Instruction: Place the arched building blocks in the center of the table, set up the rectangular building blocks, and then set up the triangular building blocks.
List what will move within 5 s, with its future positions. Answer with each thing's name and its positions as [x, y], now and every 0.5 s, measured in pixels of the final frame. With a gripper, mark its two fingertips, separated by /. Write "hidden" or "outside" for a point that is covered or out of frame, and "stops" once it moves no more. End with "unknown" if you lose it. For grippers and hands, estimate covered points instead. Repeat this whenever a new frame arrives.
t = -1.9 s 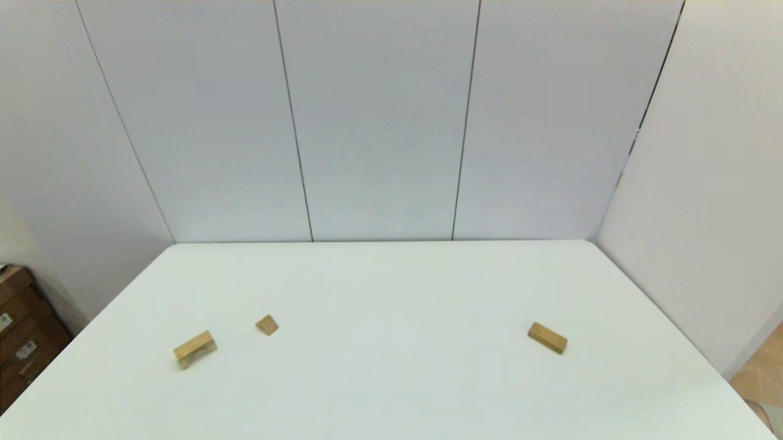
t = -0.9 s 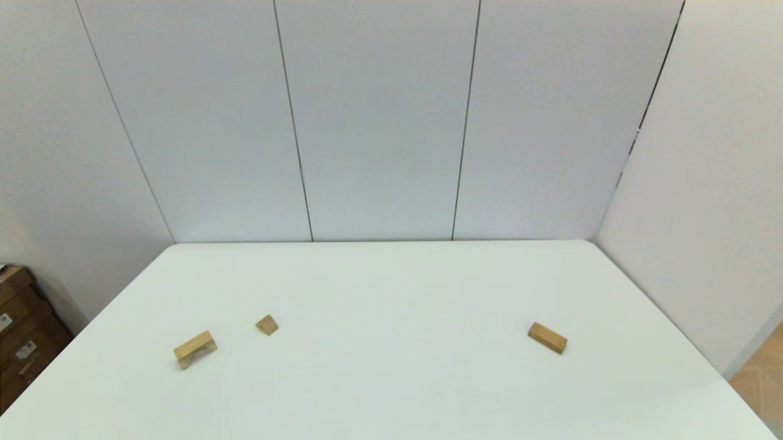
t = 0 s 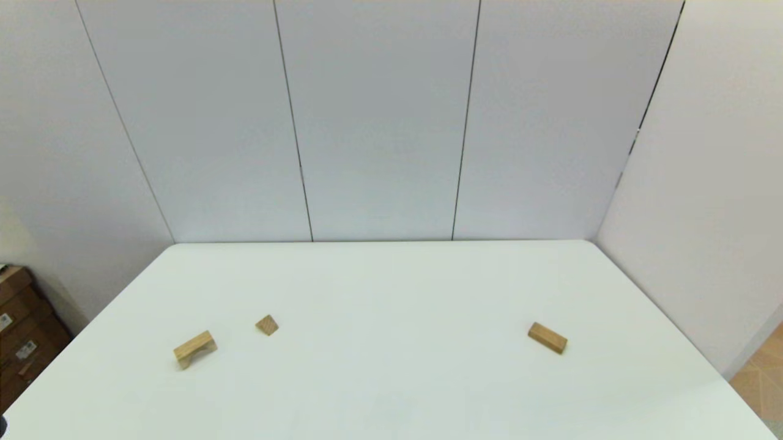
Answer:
robot's left gripper: outside/[1, 410] outside/[68, 347] [33, 355]/[119, 323] [71, 358]/[150, 327] [88, 348]/[160, 321] [76, 359]/[146, 352] [75, 376]/[138, 385] [100, 359]/[146, 381] [134, 337]/[166, 366] [161, 332]/[190, 360] [172, 330]/[202, 356]

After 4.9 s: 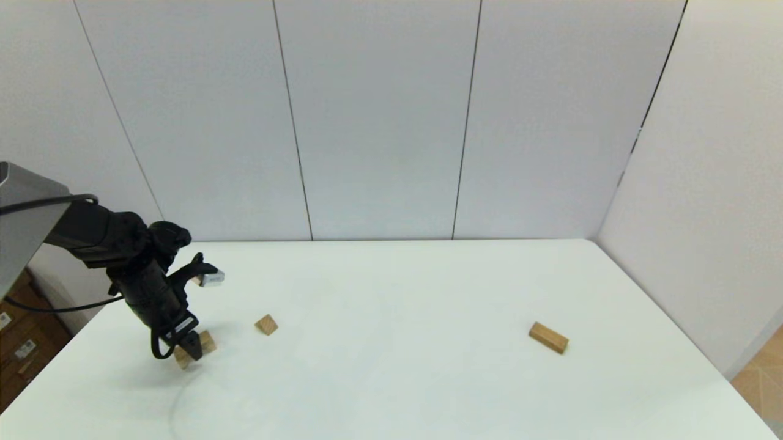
arched wooden block: [194, 350] [194, 350] [191, 348] [205, 341] [249, 328] [299, 322] [338, 322] [358, 332] [372, 345] [385, 359] [385, 364]
robot's left gripper: [170, 329]/[200, 356] [177, 336]/[198, 354] [184, 344]/[192, 350] [196, 338]/[203, 345] [244, 323]/[250, 332] [298, 316]/[303, 327] [337, 316]/[341, 328] [362, 329]/[365, 343] [385, 348]/[386, 364] [386, 356]/[386, 372] [374, 344]/[374, 358]

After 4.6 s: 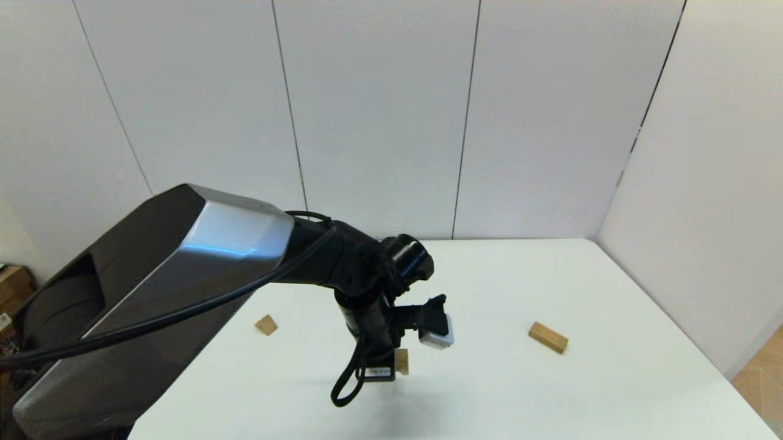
arched wooden block: [388, 362] [384, 364] [380, 367] [378, 370] [378, 373] [378, 375] stops
robot's left gripper: [383, 352]/[383, 367] [373, 344]/[373, 359] [371, 355]/[371, 369] [376, 363]/[376, 377] [374, 368]/[374, 382] [375, 368]/[374, 382] [374, 370]/[374, 384] [374, 367]/[373, 388] [374, 351]/[374, 394] [330, 262]/[345, 310] [171, 215]/[228, 251]

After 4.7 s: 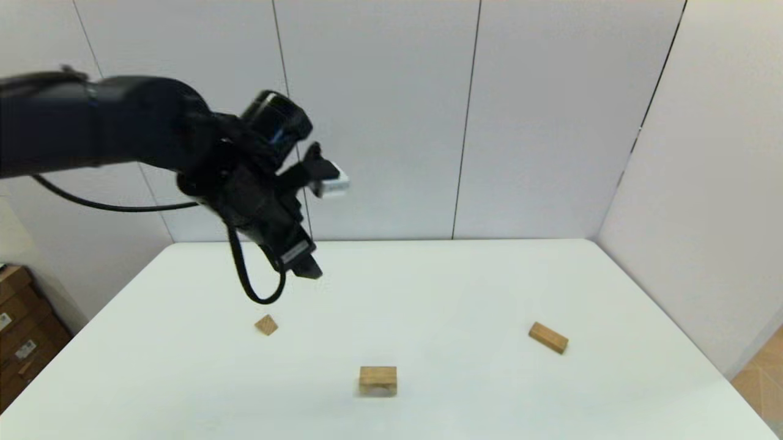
robot's left gripper: [285, 229]/[316, 272] [119, 221]/[186, 256] [7, 258]/[102, 286] outside/[73, 315] outside/[53, 326] outside/[35, 350] outside/[9, 392] outside outside/[14, 433] outside outside

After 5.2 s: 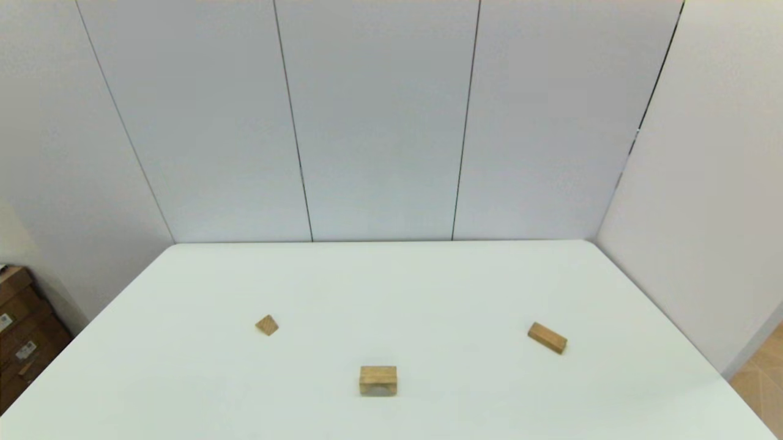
robot's right gripper: outside outside outside outside outside outside outside [745, 376]/outside [665, 339]/[740, 345] [598, 347]/[662, 348] [580, 375]/[636, 360]

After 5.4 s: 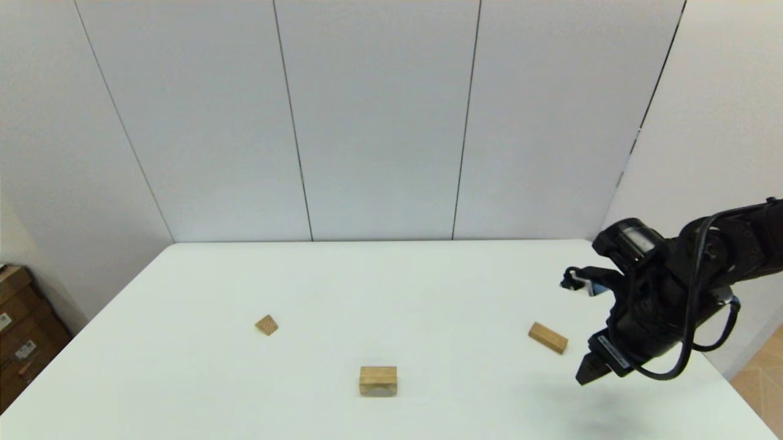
robot's right gripper: [583, 378]/[628, 352] [557, 352]/[598, 328] [536, 347]/[573, 324] [531, 346]/[566, 322] [532, 349]/[566, 325] [529, 349]/[562, 325] [529, 351]/[562, 326] [529, 351]/[561, 327] [531, 352]/[563, 327] [535, 348]/[558, 330] [542, 341]/[550, 335]

